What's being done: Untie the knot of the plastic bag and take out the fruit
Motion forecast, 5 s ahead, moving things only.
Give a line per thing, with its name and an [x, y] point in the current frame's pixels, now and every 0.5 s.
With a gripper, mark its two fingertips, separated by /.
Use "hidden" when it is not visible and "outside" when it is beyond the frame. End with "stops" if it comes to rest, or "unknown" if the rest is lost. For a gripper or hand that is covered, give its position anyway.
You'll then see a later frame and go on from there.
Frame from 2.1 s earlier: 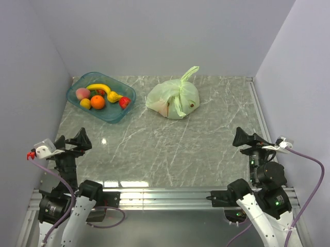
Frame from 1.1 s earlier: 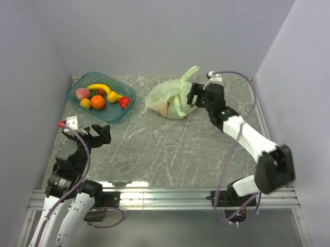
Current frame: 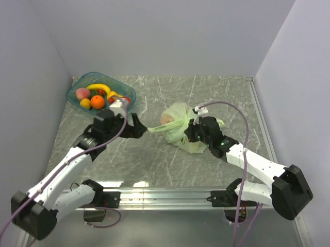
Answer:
light green plastic bag: [186, 129] [185, 132] [183, 132] [173, 131] [170, 134] [168, 135] [170, 136] [172, 138] stops
robot's left gripper: [131, 126]/[146, 128] [159, 122]/[173, 123] [175, 125]/[175, 125] [141, 119]/[141, 119] [143, 127]/[143, 127] [138, 132]/[138, 132] [134, 136]/[134, 136] [129, 129]/[143, 127] [154, 133]/[169, 137] [157, 139]/[171, 149] [166, 134]/[177, 148]
robot's right gripper: [185, 131]/[185, 131] [187, 140]/[187, 140] [188, 142]/[188, 142] [209, 133]/[209, 133] [178, 132]/[189, 126] [182, 137]/[184, 136] [215, 122]/[215, 122] [205, 121]/[217, 121] [182, 125]/[195, 117] [178, 121]/[178, 121] [180, 119]/[180, 119]

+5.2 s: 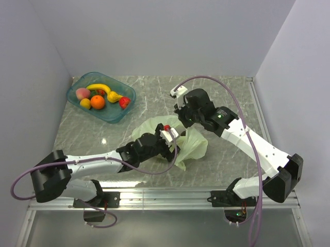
light green plastic bag: [172, 140] [173, 138] [182, 136] [186, 136] [187, 136] [187, 136] [189, 135] [178, 131] [175, 130] stops
bumpy round green fruit: hidden hidden hidden hidden hidden hidden [181, 146] [164, 137] [159, 136] stops
robot's left gripper: [171, 134]/[181, 149] [182, 141]/[189, 153] [172, 172]/[176, 179] [169, 159]/[180, 172] [157, 146]/[173, 152] [162, 140]/[178, 146] [165, 139]/[173, 141] [139, 130]/[139, 130] [145, 134]/[145, 134] [143, 133]/[143, 133] [138, 134]/[138, 134]
robot's right gripper: [179, 118]/[179, 118] [180, 115]/[180, 115] [200, 88]/[200, 88] [184, 101]/[199, 98] [194, 134]/[196, 134] [203, 135]/[203, 135] [204, 131]/[204, 131] [218, 135]/[218, 135] [204, 122]/[216, 124] [181, 125]/[191, 123] [206, 148]/[206, 148]

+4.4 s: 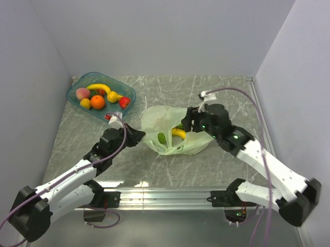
light green plastic bag: [175, 130] [175, 131] [174, 133] [173, 133] [171, 133] [167, 134] [166, 133] [164, 131] [162, 130] stops
bumpy round green fruit: [160, 138] [159, 138] [157, 139] hidden hidden hidden hidden [152, 133] hidden [149, 134] hidden
yellow banana: [179, 134] [178, 134] [178, 134] [177, 134] [177, 134] hidden [169, 133] [168, 133] [169, 135] [167, 133] hidden
green fruit with dark stripes: [180, 125] hidden hidden hidden hidden hidden [172, 120] [167, 122] hidden [170, 119] [170, 119]
dark purple fruit: hidden hidden [188, 130] [188, 130] [188, 130] hidden hidden hidden hidden [178, 130] [176, 129]
robot's left gripper: [144, 133]/[144, 133] [138, 133]/[138, 133] [135, 127]/[149, 127] [165, 134]/[177, 138] [148, 132]/[162, 133] [147, 139]/[147, 139] [157, 137]/[157, 137] [142, 128]/[142, 128] [129, 131]/[130, 131] [119, 116]/[136, 114] [155, 129]/[169, 134]
robot's right gripper: [182, 120]/[193, 118] [204, 148]/[204, 148] [202, 144]/[202, 144] [193, 136]/[194, 136] [195, 139]/[199, 140] [201, 142]/[207, 144] [182, 134]/[189, 131] [190, 139]/[195, 138] [195, 142]/[201, 142] [182, 130]/[192, 124] [178, 122]/[188, 116]

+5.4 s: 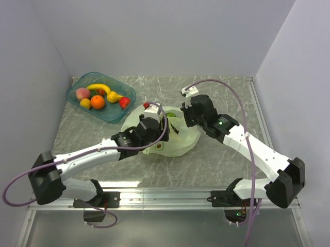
green fruit with dark stripes: [171, 118] [165, 124] [163, 126] [163, 126] hidden hidden [169, 121] hidden hidden hidden hidden
robot's left gripper: [155, 127]/[169, 130] [149, 128]/[164, 128] [136, 127]/[152, 125] [135, 130]/[152, 128] [138, 129]/[152, 127] [138, 131]/[151, 130] [148, 137]/[159, 141] [148, 123]/[160, 127] [150, 142]/[162, 144] [144, 137]/[160, 136] [149, 133]/[163, 136]
robot's right gripper: [184, 116]/[184, 116] [181, 121]/[181, 121] [179, 125]/[179, 125] [176, 129]/[176, 129] [174, 132]/[174, 132] [176, 129]/[176, 129] [180, 118]/[180, 118] [182, 128]/[182, 128] [182, 133]/[182, 133] stops

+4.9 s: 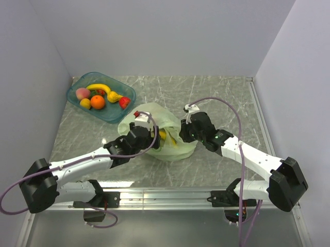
bumpy round green fruit: hidden hidden hidden hidden hidden hidden [114, 100] [112, 107] [111, 109] [114, 112] [114, 112]
robot's left gripper: [145, 134]/[160, 137] [157, 135]/[170, 140] [151, 132]/[165, 135] [149, 139]/[161, 142] [158, 135]/[171, 139] [129, 100]/[143, 98] [102, 97]/[113, 90] [101, 97]/[115, 88] [146, 126]/[162, 130] [158, 138]/[171, 144] [153, 129]/[164, 132]
robot's right gripper: [180, 134]/[182, 133] [180, 134]/[182, 133] [180, 135]/[182, 134] [180, 135]/[182, 134] [181, 134]/[183, 134] [183, 136]/[184, 135] [182, 137]/[183, 136] [182, 136]/[183, 135] [186, 135]/[186, 135] stops

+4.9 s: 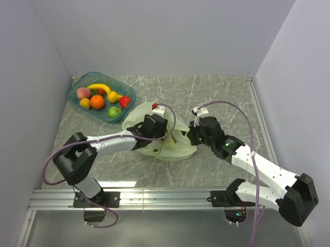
light green plastic bag: [158, 132] [159, 132] [160, 131] [160, 130] [161, 131] [161, 135] [159, 141] stops
yellow banana: [162, 137] [163, 138] [163, 139] hidden hidden [163, 140] [150, 128] [115, 91] [108, 94] [106, 97] [105, 97]
green fruit with dark stripes: hidden hidden hidden hidden [169, 122] [168, 122] hidden hidden hidden hidden [166, 134]
robot's left gripper: [152, 129]/[162, 132] [155, 132]/[170, 131] [156, 134]/[170, 131] [159, 134]/[164, 133] [167, 143]/[172, 145] [166, 148]/[170, 152] [155, 132]/[160, 134] [115, 89]/[120, 86] [95, 94]/[103, 86] [100, 94]/[113, 83] [149, 120]/[164, 120]
robot's right gripper: [187, 134]/[187, 134] [185, 135]/[185, 135] [184, 137]/[184, 137] [184, 137]/[184, 137] [183, 123]/[183, 123] [181, 126]/[181, 126] [188, 138]/[188, 138] [191, 137]/[191, 137] [190, 135]/[190, 135] stops

